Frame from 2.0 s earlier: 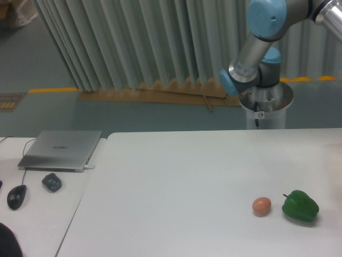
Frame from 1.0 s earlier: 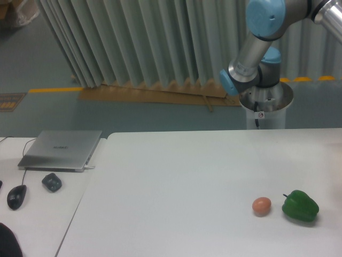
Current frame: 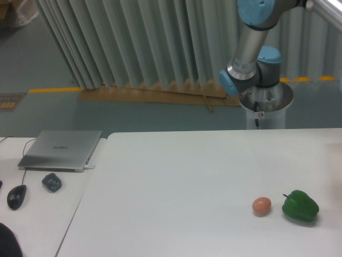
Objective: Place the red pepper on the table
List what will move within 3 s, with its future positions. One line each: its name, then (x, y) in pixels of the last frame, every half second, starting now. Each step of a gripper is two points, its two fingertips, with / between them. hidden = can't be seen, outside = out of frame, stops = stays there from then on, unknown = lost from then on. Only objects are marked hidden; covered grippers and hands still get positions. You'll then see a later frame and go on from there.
red pepper: hidden hidden (328, 196) (325, 175) (328, 175) (331, 175) (332, 175)
gripper: outside outside outside/(326, 178) (335, 185)/(314, 178) outside/(308, 174) (340, 186)/(306, 174) (326, 185)/(294, 171)

